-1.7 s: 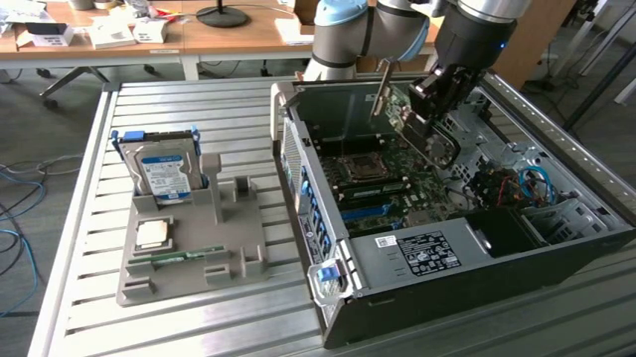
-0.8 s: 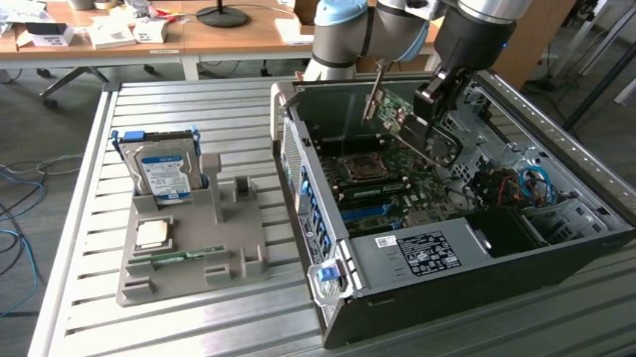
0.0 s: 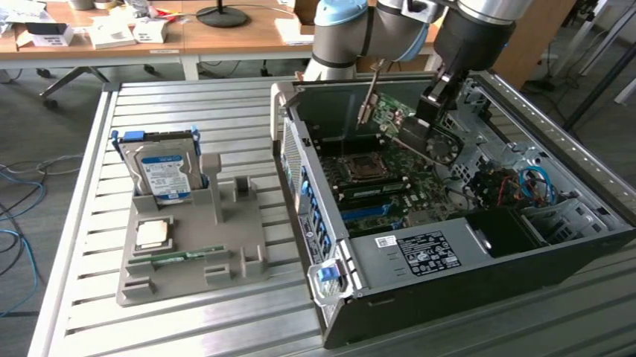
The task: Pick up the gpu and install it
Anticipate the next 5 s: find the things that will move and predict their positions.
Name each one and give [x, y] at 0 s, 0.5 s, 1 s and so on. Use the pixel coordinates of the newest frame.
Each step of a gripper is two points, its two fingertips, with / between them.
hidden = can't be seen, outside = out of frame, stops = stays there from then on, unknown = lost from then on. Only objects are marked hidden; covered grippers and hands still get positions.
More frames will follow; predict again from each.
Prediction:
green graphics card with black cooler: [412, 127] [411, 128] [410, 129] [409, 130] [409, 131] [408, 133] [406, 134] stops

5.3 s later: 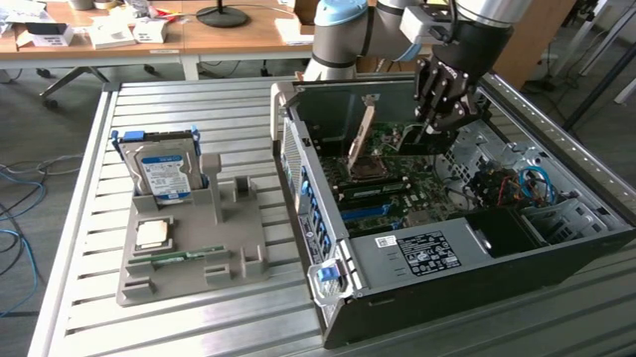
green graphics card with black cooler: [404, 138] [404, 139] [404, 139] [404, 140] [404, 141] [403, 143] [403, 144] [402, 147] [400, 149] [399, 151] [398, 154]
gripper: [415, 132]/[419, 139] [415, 132]/[420, 139] [416, 132]/[420, 139] [415, 132]/[420, 139] [413, 134]/[418, 141] [413, 135]/[417, 143] [412, 137]/[417, 144] [412, 137]/[416, 145] [411, 139]/[416, 146] [409, 143]/[414, 151] [408, 147]/[412, 155]

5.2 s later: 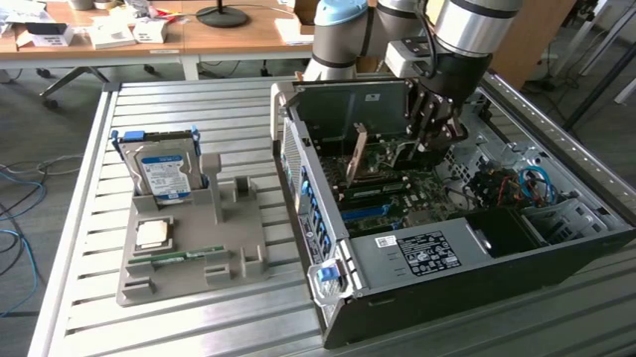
green graphics card with black cooler: [397, 155] [396, 158] [395, 161] [394, 164] [392, 166] [391, 168] [390, 170] [389, 172] stops
gripper: [407, 148]/[412, 155] [407, 148]/[412, 156] [405, 152]/[410, 159] [403, 155]/[407, 163] [400, 159]/[405, 166] [399, 161]/[403, 169] [398, 163]/[402, 170] [397, 164]/[401, 172] stops

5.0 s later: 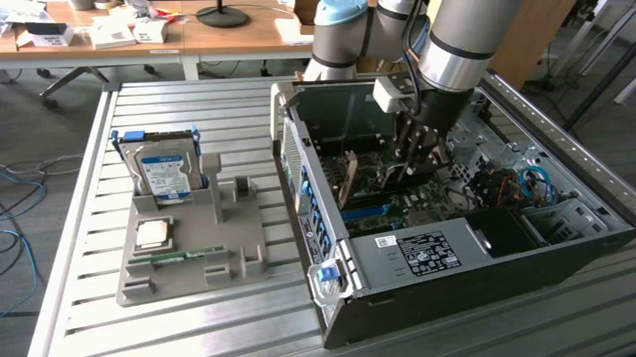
green graphics card with black cooler: [389, 176] [389, 176] [388, 177] [387, 178] [386, 180] [385, 181] [384, 182] [382, 184] stops
gripper: [397, 169]/[401, 176] [397, 169]/[401, 177] [397, 170]/[401, 178] [395, 172]/[399, 180] [392, 174]/[397, 182] [392, 174]/[397, 182] [391, 177]/[395, 185] [389, 178]/[393, 185] stops

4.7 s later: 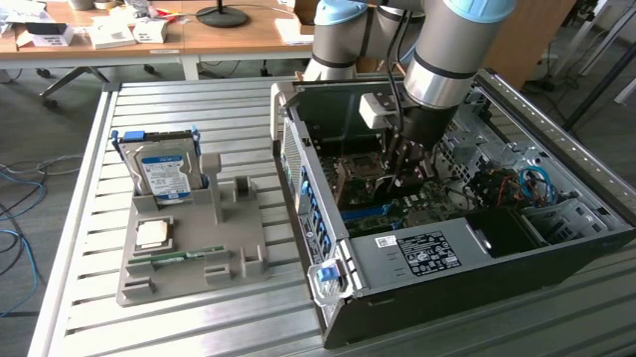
green graphics card with black cooler: [380, 186] [377, 186] [376, 187] [374, 187] [372, 188] [371, 190] stops
gripper: [386, 180]/[390, 187] [385, 180]/[390, 187] [383, 180]/[387, 187] [381, 180]/[385, 188] [379, 181]/[383, 188] [377, 182]/[381, 190] [376, 183]/[380, 191] stops

